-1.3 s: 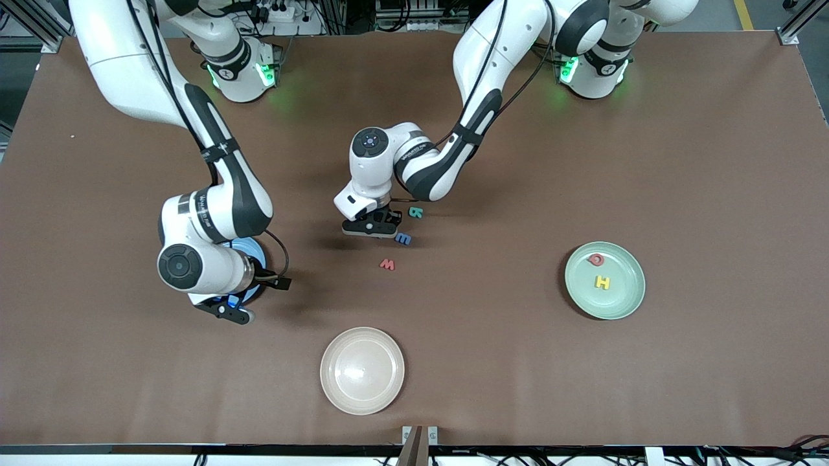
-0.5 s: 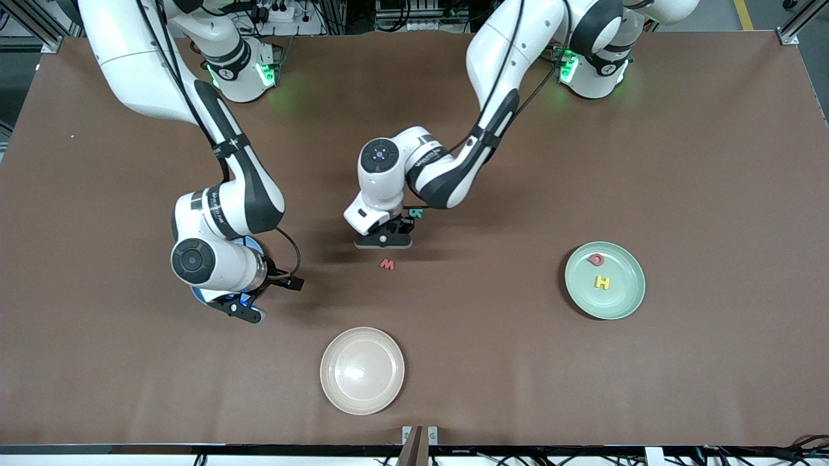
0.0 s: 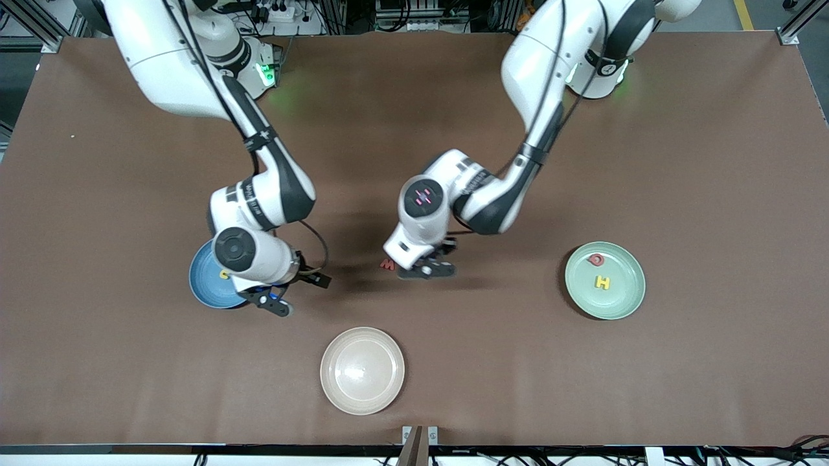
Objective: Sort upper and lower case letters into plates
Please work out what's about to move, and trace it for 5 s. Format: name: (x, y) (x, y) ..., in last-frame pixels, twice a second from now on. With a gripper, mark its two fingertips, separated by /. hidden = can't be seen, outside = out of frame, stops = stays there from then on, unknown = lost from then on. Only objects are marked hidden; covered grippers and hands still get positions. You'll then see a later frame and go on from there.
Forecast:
robot's left gripper: (419, 256)/(434, 255) (482, 270)/(498, 270) (551, 278)/(567, 279) (590, 278)/(606, 280) (592, 274)/(608, 277) (586, 274)/(621, 281) (583, 275)/(620, 283) (563, 262)/(600, 271) (509, 239)/(545, 247) (447, 219)/(483, 222) (428, 212)/(462, 214)
robot's right gripper: (292, 265)/(323, 279) (340, 254)/(369, 271) (363, 247)/(391, 263) (368, 252)/(396, 268) (372, 253)/(397, 266) (379, 259)/(391, 265) (379, 259)/(391, 265) (363, 267)/(375, 274) (326, 286)/(339, 292) (273, 292)/(287, 295) (237, 288)/(252, 288)

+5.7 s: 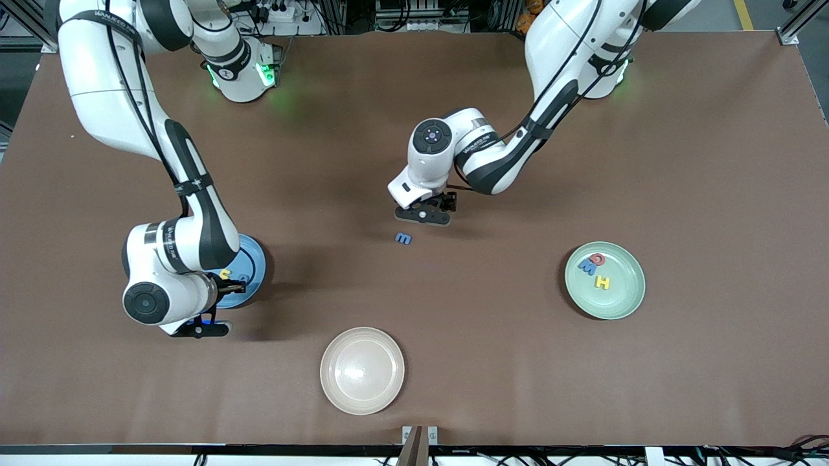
robot's right gripper: (222, 284)/(238, 284) (211, 285)/(246, 284) (217, 284)/(253, 284) (246, 280)/(280, 284) stops

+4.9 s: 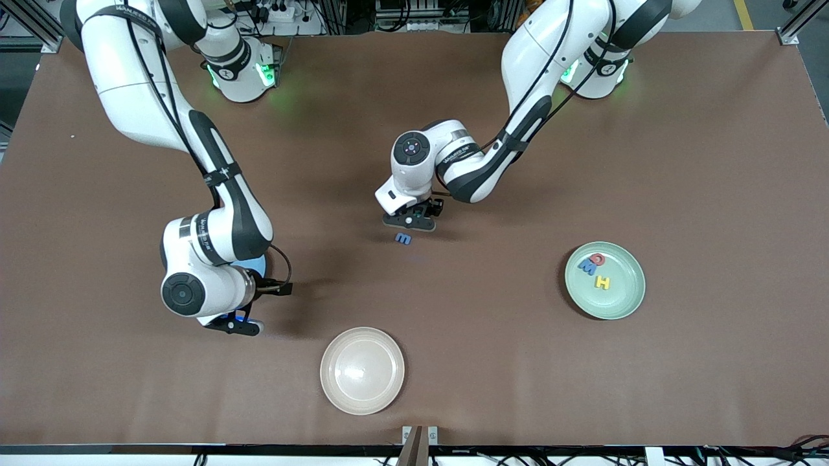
robot's left gripper: (403, 213)/(426, 216) (409, 214)/(422, 215) (411, 219)/(424, 220) (441, 241)/(455, 242) (507, 271)/(522, 272) (575, 287)/(590, 290) (601, 279)/(615, 283) (595, 273)/(624, 280) (610, 282)/(650, 288) (641, 249)/(687, 252) (650, 219)/(698, 220)
robot's right gripper: (251, 279)/(286, 285) (251, 279)/(286, 285) (260, 276)/(294, 284) (292, 268)/(323, 281) (337, 254)/(367, 271) (380, 234)/(410, 250) (385, 239)/(416, 251) (384, 236)/(414, 248) (390, 238)/(411, 245) stops

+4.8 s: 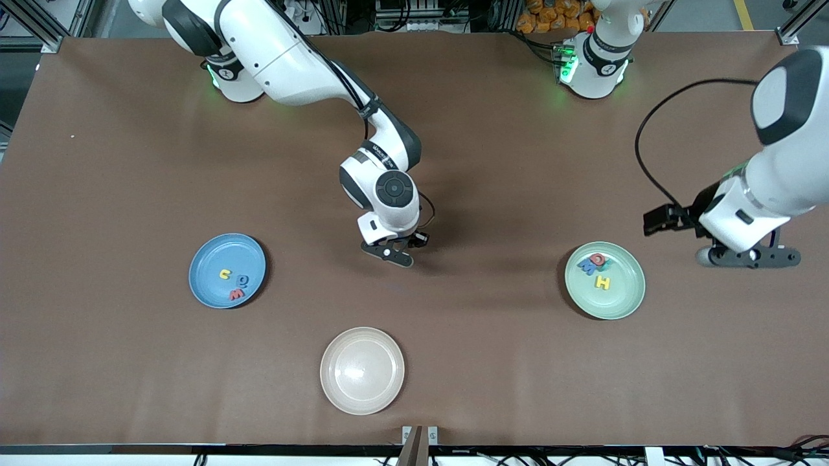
robot's left gripper: (647, 232)/(694, 233) (658, 212)/(708, 212) (669, 202)/(720, 199) (659, 195)/(709, 194) (659, 196)/(709, 195) (664, 197)/(712, 194) (671, 197)/(719, 197) (680, 208)/(730, 207) (681, 209)/(733, 208) stops
robot's right gripper: (397, 238)/(410, 243) (391, 240)/(404, 245) (353, 259)/(367, 264) (276, 280)/(291, 282) (222, 286)/(236, 285) (219, 285)/(237, 283) (205, 284)/(241, 281) (154, 266)/(195, 264) (108, 239)/(154, 239) (86, 217)/(135, 218) (91, 211)/(141, 211)

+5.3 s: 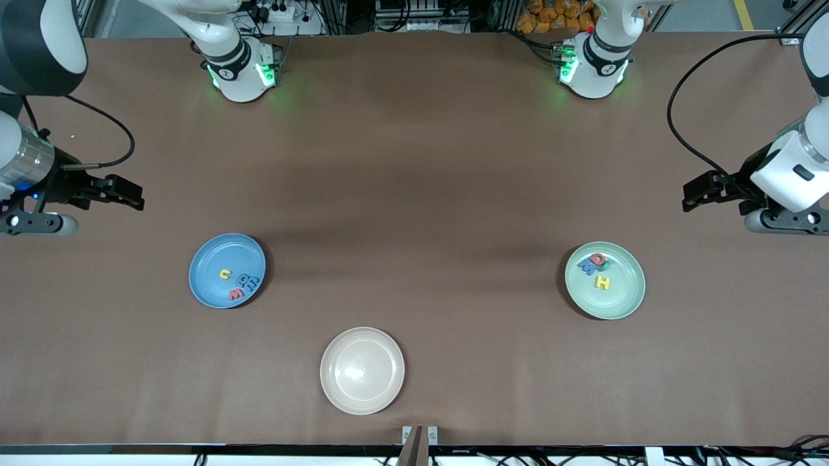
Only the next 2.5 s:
robot's right gripper: (93, 206)/(142, 206) (100, 187)/(147, 187) (107, 187)/(155, 186) (85, 163)/(136, 163) (96, 168)/(145, 167) (97, 169)/(146, 168)

